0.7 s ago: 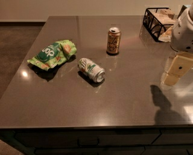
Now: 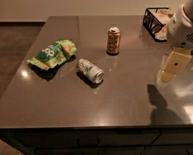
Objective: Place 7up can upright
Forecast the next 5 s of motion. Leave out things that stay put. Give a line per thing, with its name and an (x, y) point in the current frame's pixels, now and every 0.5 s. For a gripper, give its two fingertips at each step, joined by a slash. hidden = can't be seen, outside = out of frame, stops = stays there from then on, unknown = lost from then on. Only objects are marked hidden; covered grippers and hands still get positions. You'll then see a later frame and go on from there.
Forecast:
white and green 7up can: (90, 71) (91, 70) (90, 71) (91, 70) (91, 70) (91, 70) (91, 71) (91, 70) (92, 69) (93, 65) (91, 58)
robot gripper: (161, 84)/(157, 37) (133, 77)/(137, 37) (97, 77)/(107, 42) (79, 79)/(102, 49) (72, 79)/(102, 52) (71, 78)/(104, 55) (70, 78)/(102, 57) (78, 75)/(96, 62) (80, 71)/(93, 61) (81, 65)/(92, 56) (80, 58)/(90, 49)

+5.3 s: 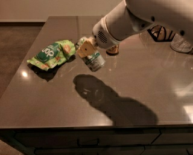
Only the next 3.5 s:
white and green 7up can: (90, 54) (88, 53) (87, 53) (89, 55) (94, 60) (96, 62) (98, 63) (98, 64)
robot gripper: (79, 54)/(87, 45) (78, 52)/(86, 43) (78, 52)/(86, 43) (80, 54)/(89, 45) (87, 61)/(95, 51) (90, 63)/(98, 54) (91, 65)/(99, 56) (91, 67)/(100, 57)

